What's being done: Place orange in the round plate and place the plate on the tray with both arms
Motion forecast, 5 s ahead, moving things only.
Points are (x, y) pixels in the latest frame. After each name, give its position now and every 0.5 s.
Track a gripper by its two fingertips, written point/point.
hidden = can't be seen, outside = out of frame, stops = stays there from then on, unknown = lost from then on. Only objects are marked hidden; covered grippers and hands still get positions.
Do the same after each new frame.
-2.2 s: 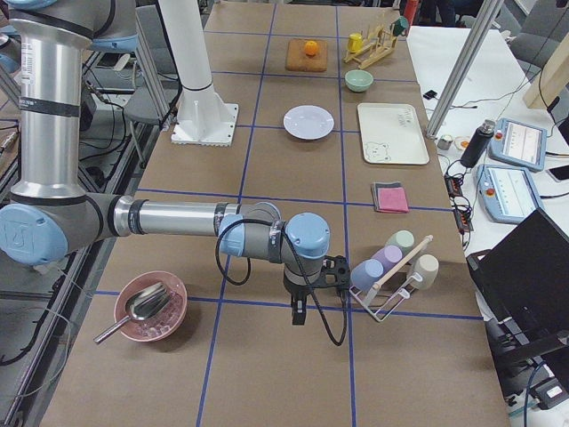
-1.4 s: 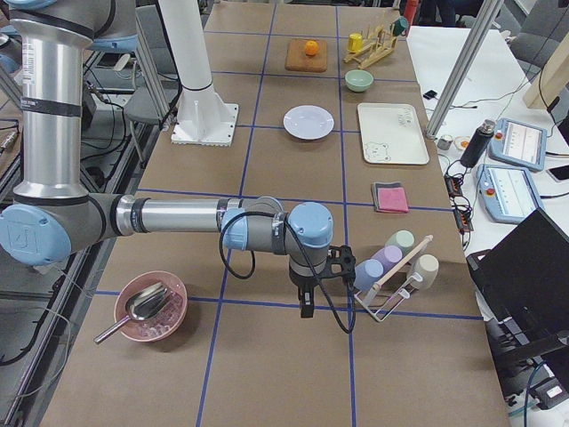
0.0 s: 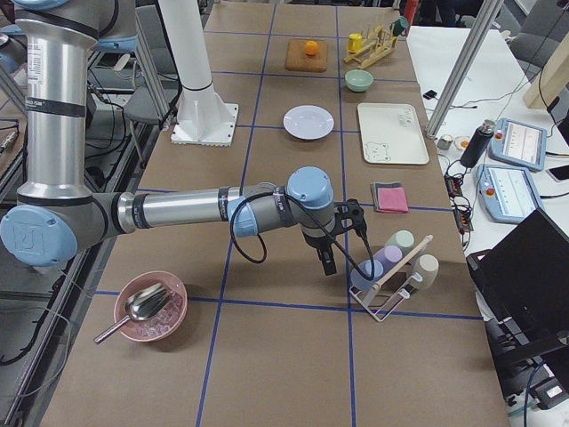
orange: (311, 48) (311, 48) (311, 48) (311, 48) (310, 47) (314, 44) (318, 52) (319, 67) (317, 88) (312, 114) (309, 120)
robot's left gripper: (320, 14)/(317, 21) (317, 34)/(314, 41) (316, 43)/(313, 51) (316, 49)/(313, 57) (316, 50)/(312, 56) (319, 47)/(316, 53) (325, 40)/(322, 46) (326, 55)/(324, 63) (325, 91)/(325, 100) (316, 116)/(315, 126) (312, 119)/(310, 131)
robot's right gripper: (321, 237)/(329, 266) (317, 240)/(325, 269) (315, 244)/(322, 273) (315, 246)/(322, 275) (315, 246)/(323, 275) (311, 249)/(319, 278) (300, 259)/(306, 288) (302, 258)/(307, 288) stops

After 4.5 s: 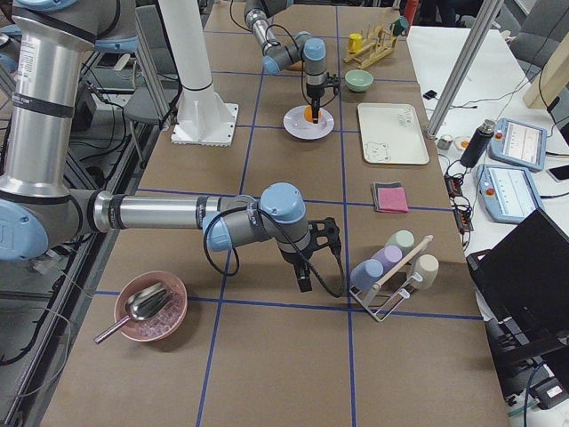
robot's left gripper: (316, 115)/(315, 125) (312, 119)/(310, 131) (324, 89)/(321, 100) (344, 38)/(337, 48) outside/(334, 6) outside outside stops
robot's right gripper: (302, 257)/(308, 286) (302, 254)/(307, 284) (308, 226)/(309, 255) (317, 181)/(313, 208) (319, 145)/(311, 168) (305, 127)/(296, 146) (297, 123)/(289, 139) (298, 125)/(291, 140) (300, 128)/(294, 139) (301, 129)/(297, 137) (302, 133)/(300, 137)

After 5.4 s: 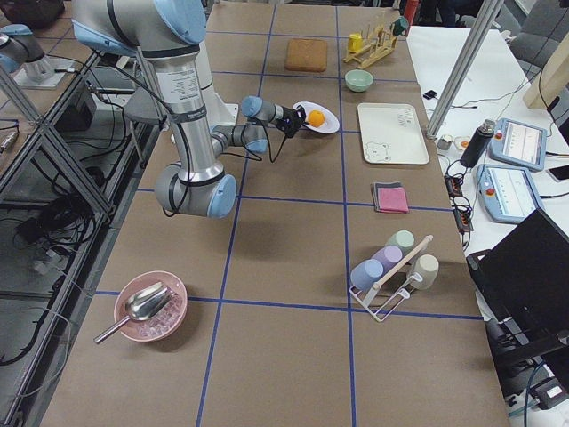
orange: (316, 118) (331, 112) (359, 115) (388, 119) (405, 123) (403, 127) stops
white round plate: (316, 117) (324, 111) (350, 113) (380, 117) (397, 121) (395, 125) stops
robot's right gripper: (309, 125)/(307, 127) (317, 118)/(317, 119) (339, 114)/(339, 115) (375, 120)/(375, 121) (386, 125)/(385, 126) (372, 123)/(365, 134) (371, 124)/(362, 143) (383, 152)/(381, 172) (379, 210)/(384, 236) (340, 268)/(344, 299) (308, 283)/(311, 314)

